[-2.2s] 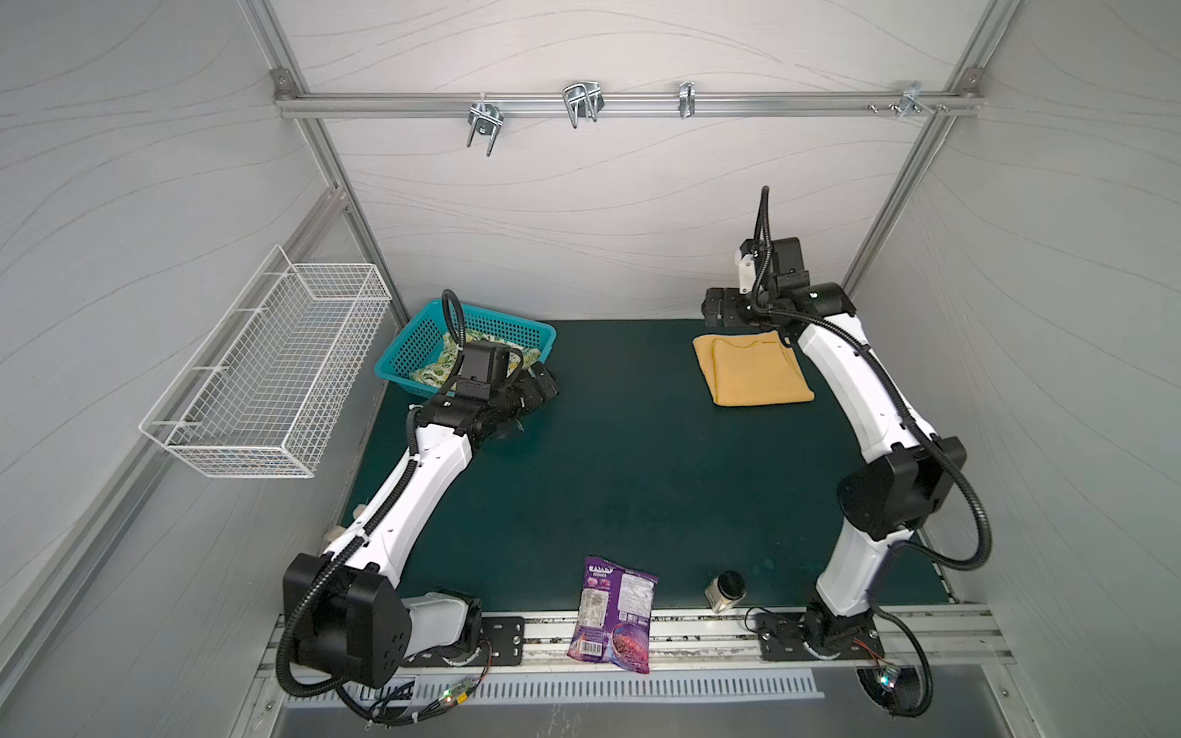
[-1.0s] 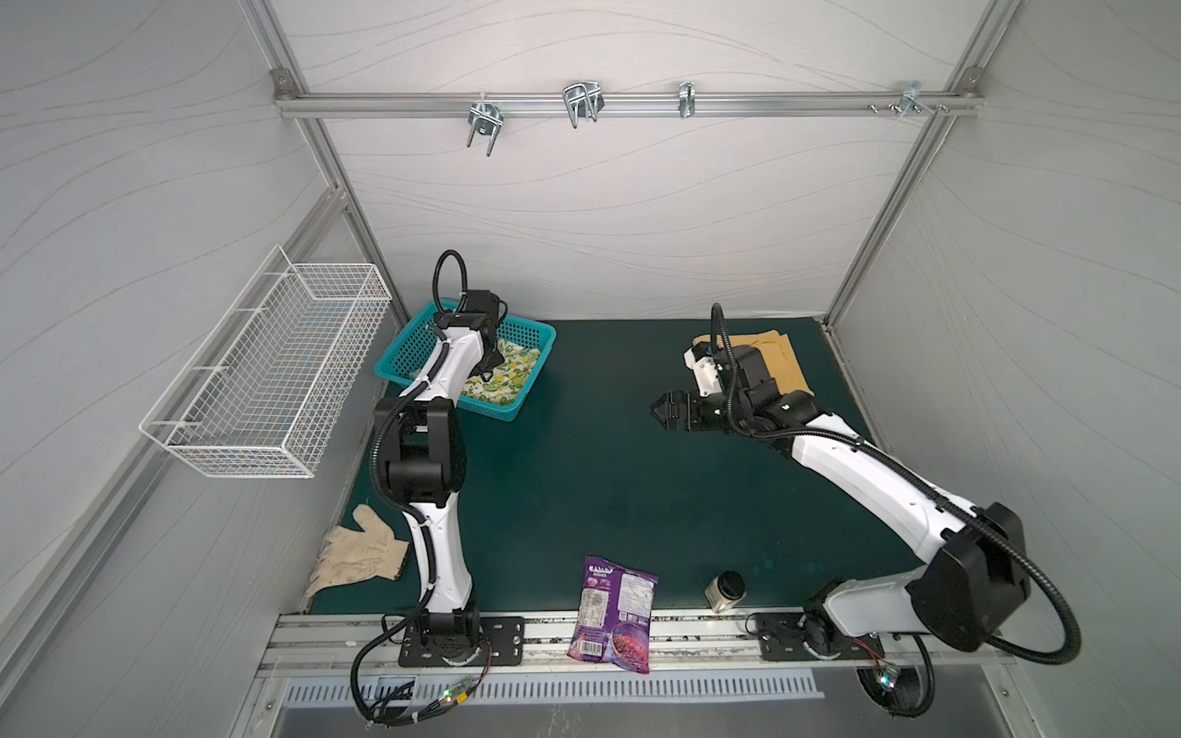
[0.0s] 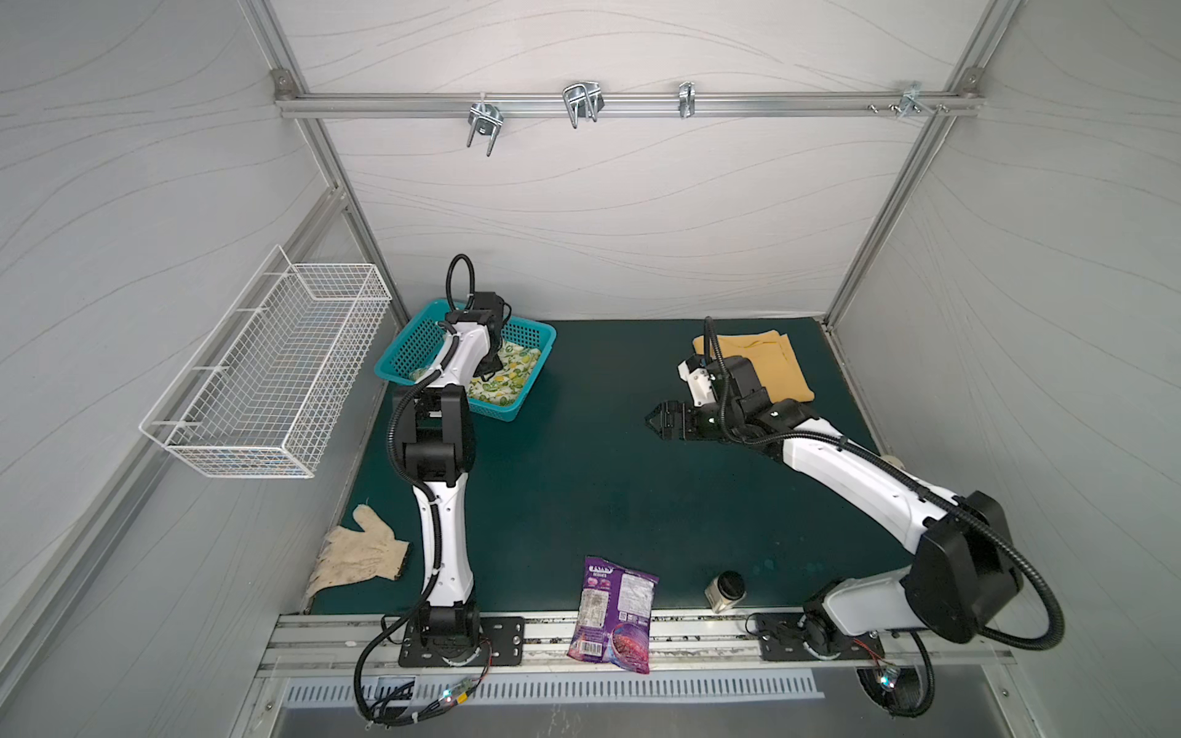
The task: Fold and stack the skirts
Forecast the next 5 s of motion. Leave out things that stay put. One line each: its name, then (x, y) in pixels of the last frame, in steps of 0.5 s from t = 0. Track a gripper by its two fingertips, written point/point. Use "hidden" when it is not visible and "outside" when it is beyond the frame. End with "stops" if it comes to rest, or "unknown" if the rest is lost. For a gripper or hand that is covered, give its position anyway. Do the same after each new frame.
lemon-print skirt: (476, 367) (476, 367) (476, 367) (476, 367) (476, 367) (476, 367) (478, 368) (482, 369) (489, 369) (513, 356) (570, 367)
left gripper: (484, 382)/(500, 369) (482, 387)/(497, 375) (482, 387)/(495, 378) (481, 384)/(494, 374) (478, 378)/(491, 369) (479, 383)/(492, 374) (477, 384)/(489, 376) (485, 375)/(495, 368) (518, 348)/(524, 343) (543, 309)/(544, 302) (585, 286)/(585, 279)

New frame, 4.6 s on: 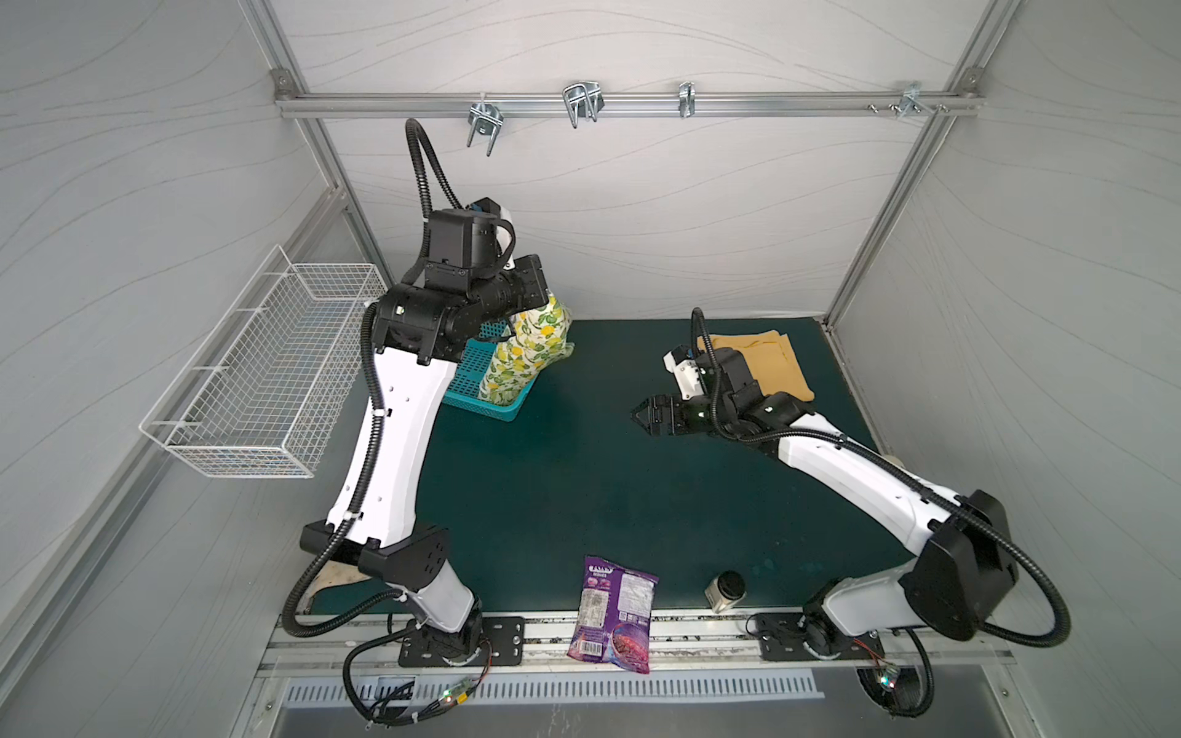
lemon-print skirt: (519, 352) (583, 371) (622, 392) (644, 410) (621, 454) (613, 474) (609, 478) (600, 486) (588, 492) (589, 513) (590, 513)
left gripper: (548, 301)/(548, 293) (594, 282)/(594, 275) (647, 298)/(647, 290) (626, 341)/(626, 334) (543, 450)/(541, 443) (525, 506)/(523, 498) (533, 505)/(531, 496) (530, 493)/(528, 482) (528, 482)/(528, 469) (538, 472)/(534, 454) (576, 476)/(574, 458)
right gripper: (633, 423)/(633, 406) (664, 417)/(664, 399) (652, 432)/(638, 408) (659, 434)/(644, 404) (663, 438)/(650, 410) (643, 443)/(630, 422) (622, 453)/(611, 438) (605, 492)/(592, 480) (579, 547)/(561, 535) (605, 535)/(575, 515) (629, 460)/(614, 445)

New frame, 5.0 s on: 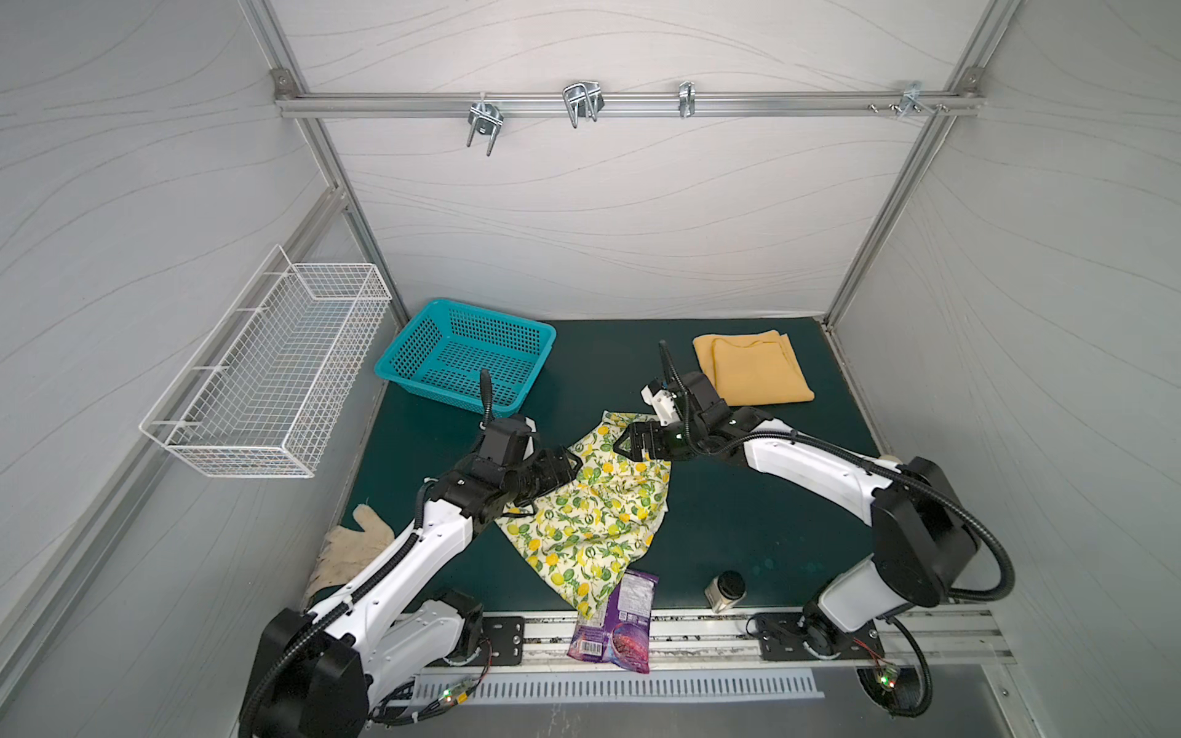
lemon-print skirt: (590, 513) (590, 513) (590, 513) (590, 513) (590, 512) (589, 474) (613, 441) (635, 432) stops
left gripper: (578, 474)/(576, 456) (554, 507)/(555, 491) (535, 500)/(541, 483) (521, 498)/(532, 479) (516, 494)/(524, 479) (555, 422)/(560, 413) (615, 373)/(619, 365) (647, 367)/(642, 348) (610, 396)/(599, 373) (582, 428)/(570, 407) (577, 435)/(566, 415)
right gripper: (629, 459)/(614, 445) (629, 467)/(614, 456) (628, 468)/(613, 457) (627, 470)/(611, 459) (629, 472)/(612, 461) (641, 459)/(626, 442) (662, 456)/(650, 431) (659, 475)/(650, 446) (643, 484)/(632, 460) (631, 487)/(622, 470) (632, 487)/(625, 476)

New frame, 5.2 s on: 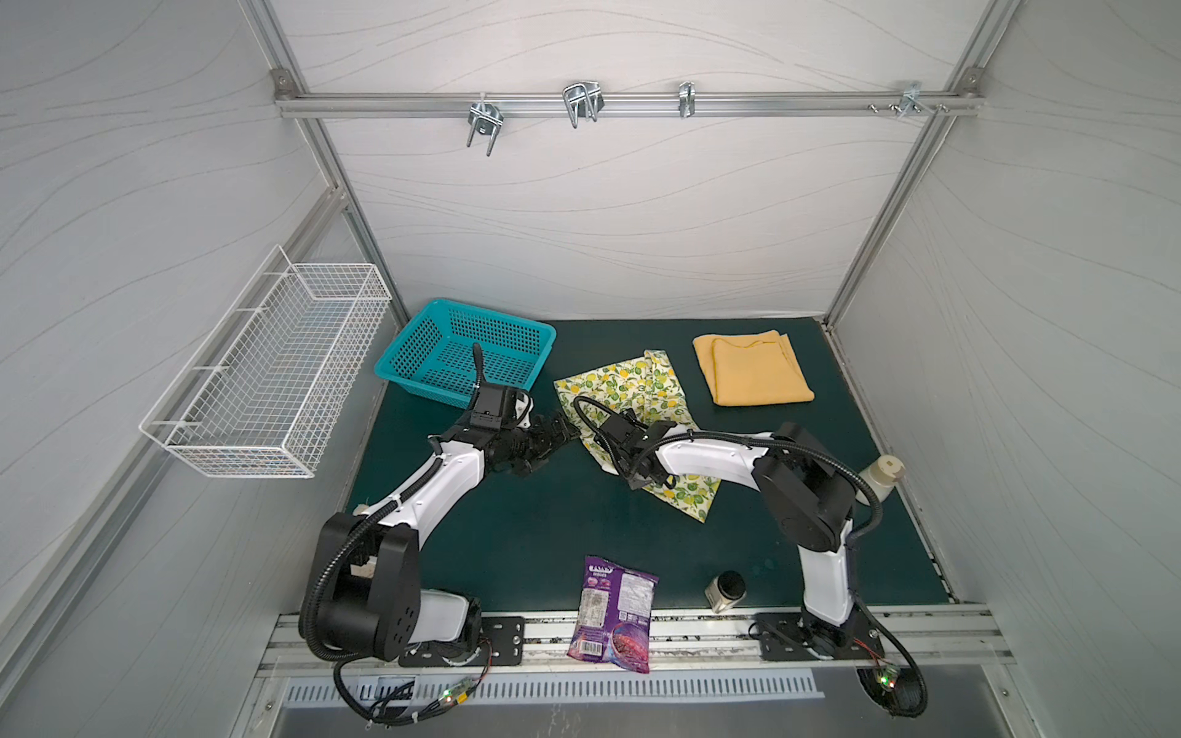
lemon-print skirt: (642, 430) (644, 428) (661, 424) (672, 421) (674, 423) (674, 423) (670, 425) (661, 431) (653, 437) stops
left gripper: (576, 435)/(565, 415) (578, 434)/(565, 415) (578, 434)/(565, 415) (579, 434)/(567, 415) (592, 434)/(576, 413) (621, 422)/(606, 401) (635, 409)/(620, 388) (625, 395)/(610, 374) (615, 381)/(600, 361) (627, 407)/(610, 386) (640, 441)/(623, 418)
right gripper: (635, 487)/(629, 480) (661, 445)/(655, 439) (714, 406)/(710, 399) (755, 393)/(753, 386) (740, 384)/(745, 360) (708, 422)/(713, 398) (680, 444)/(683, 420) (658, 443)/(656, 420) (637, 442)/(629, 419) (668, 432)/(662, 410) (702, 434)/(706, 410)

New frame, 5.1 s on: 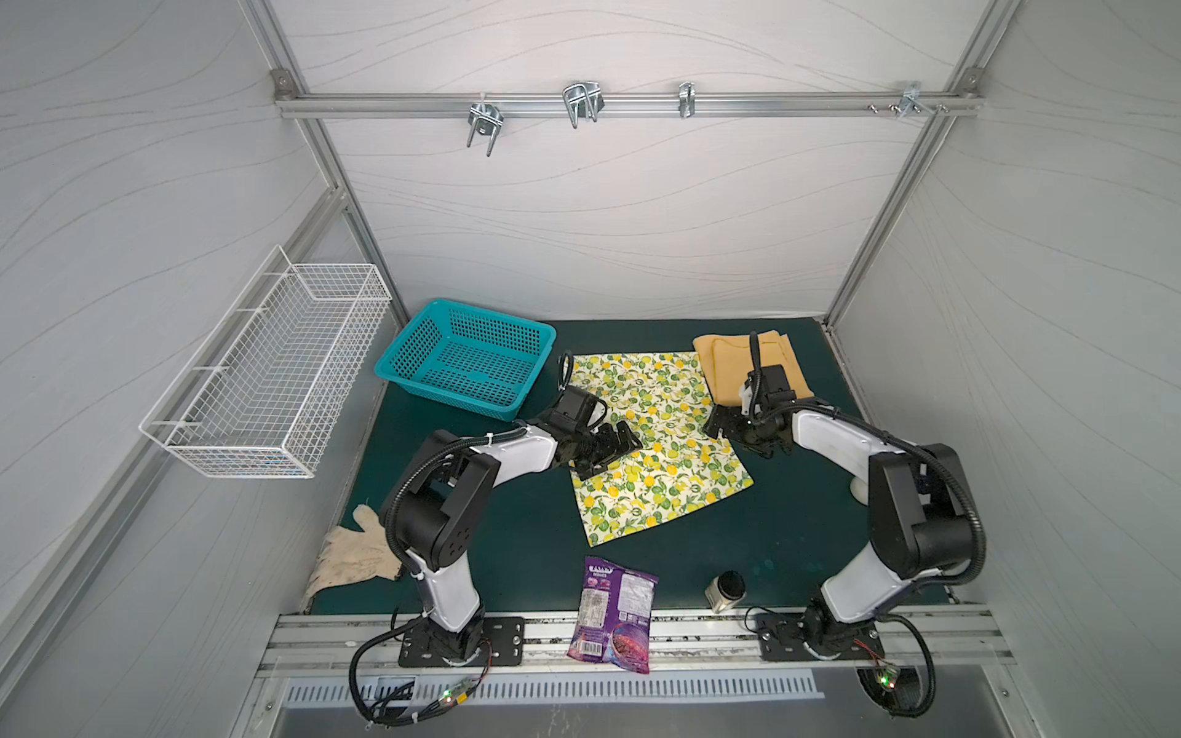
lemon-print skirt: (648, 441) (648, 441) (620, 427) (598, 415) (597, 414) (597, 414) (596, 413) (596, 413) (596, 415) (602, 408) (603, 403)
left gripper: (640, 445)/(624, 423) (629, 424)/(613, 404) (613, 400)/(599, 379) (593, 386)/(583, 366) (558, 418)/(554, 398) (523, 449)/(525, 430) (494, 474)/(502, 456) (493, 474)/(499, 458) (495, 473)/(499, 463) (504, 438)/(504, 432) (506, 420)/(506, 414)
right gripper: (705, 435)/(710, 411) (701, 439)/(710, 417) (660, 445)/(668, 423) (627, 454)/(633, 432) (626, 475)/(624, 451) (625, 496)/(616, 470) (624, 513)/(609, 486) (624, 515)/(608, 488) (629, 522)/(613, 494) (631, 534)/(615, 510) (634, 531)/(620, 511)

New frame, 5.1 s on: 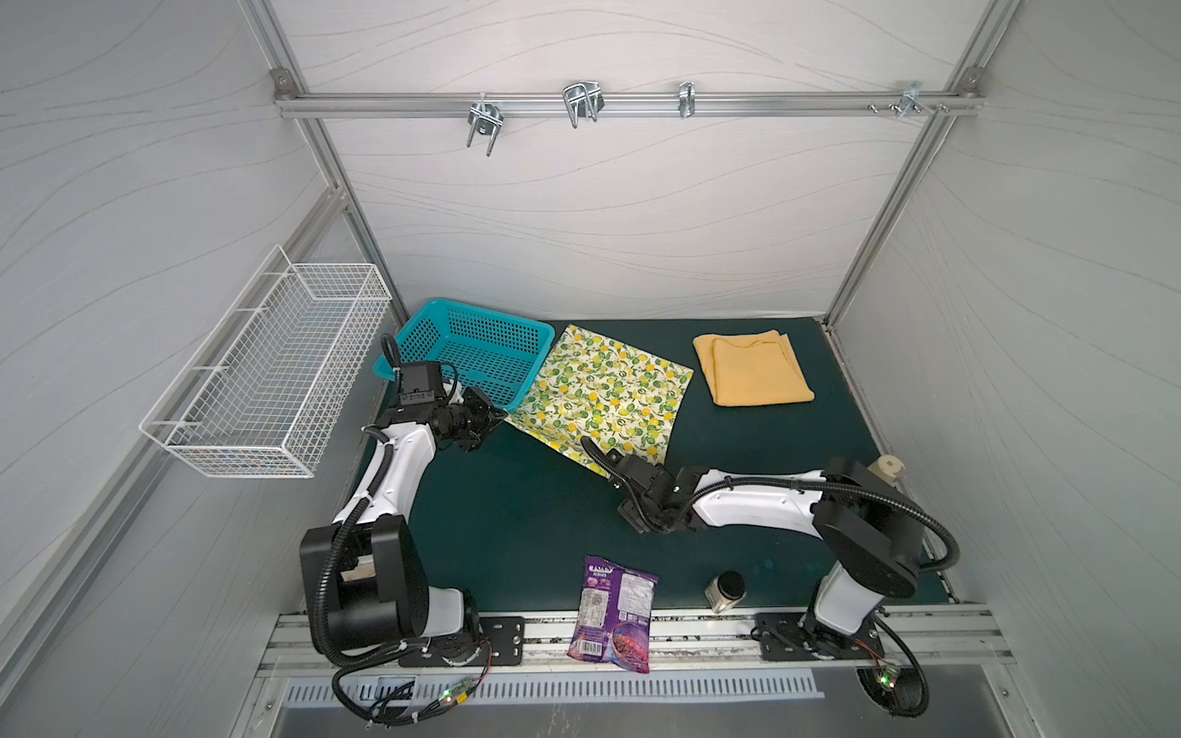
lemon-print skirt: (603, 402) (603, 402) (604, 403) (610, 412) (618, 432) (622, 434) (625, 435) (622, 436) (613, 448) (622, 456) (626, 448)
left gripper: (506, 417)/(506, 411) (506, 419)/(506, 413) (507, 420)/(507, 414) (509, 425)/(509, 420) (518, 417)/(518, 412) (531, 401)/(529, 396) (554, 387)/(552, 381) (550, 369)/(548, 363) (535, 363)/(533, 358) (543, 382)/(541, 376) (541, 378)/(539, 373)
right gripper: (635, 530)/(622, 511) (644, 524)/(635, 509) (648, 523)/(641, 510) (649, 526)/(642, 514) (617, 528)/(613, 518) (644, 514)/(640, 505) (679, 501)/(675, 492) (667, 507)/(664, 497) (648, 518)/(644, 509) (681, 487)/(677, 478) (683, 445)/(679, 435)

